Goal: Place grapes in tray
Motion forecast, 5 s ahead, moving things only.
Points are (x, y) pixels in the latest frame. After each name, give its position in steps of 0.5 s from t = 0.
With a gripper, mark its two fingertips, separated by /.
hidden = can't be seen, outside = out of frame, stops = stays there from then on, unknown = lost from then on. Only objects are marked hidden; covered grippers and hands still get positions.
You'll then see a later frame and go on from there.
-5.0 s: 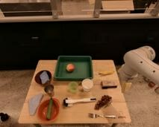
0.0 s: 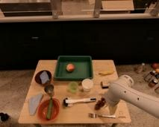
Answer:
robot's right gripper: (111, 115)/(100, 97) (108, 115)/(99, 101) (105, 114)/(99, 104) (104, 109)/(104, 108) (105, 105)/(104, 103) (108, 108)/(101, 96) (112, 111)/(102, 93) (112, 110)/(103, 93) (113, 110)/(103, 93) (115, 111)/(105, 95) (111, 112)/(103, 97)

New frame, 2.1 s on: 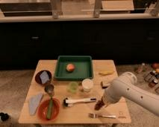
bunch of red grapes: (103, 102) (103, 102) (103, 102) (103, 102) (103, 102) (103, 102) (103, 102) (104, 103) (106, 103) (107, 100) (106, 95)
robot's right gripper: (106, 105)/(103, 101) (109, 109)/(101, 95) (112, 111)/(103, 93) (112, 110)/(103, 93) (113, 110)/(104, 93) (114, 111)/(105, 95) (112, 112)/(103, 97) (108, 108)/(105, 102) (109, 104)/(108, 103) (109, 101)/(109, 100) (108, 96)/(108, 95)

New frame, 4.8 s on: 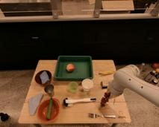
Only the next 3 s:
bunch of red grapes: (107, 97) (104, 93) (102, 89) (99, 87) (96, 84) (93, 82) (91, 79)
robot's right gripper: (109, 98)/(109, 97) (107, 94)/(107, 93) (106, 90)/(105, 89) (101, 86)/(100, 85) (98, 83)/(97, 82) (95, 81)/(94, 80) (92, 79)/(92, 78)

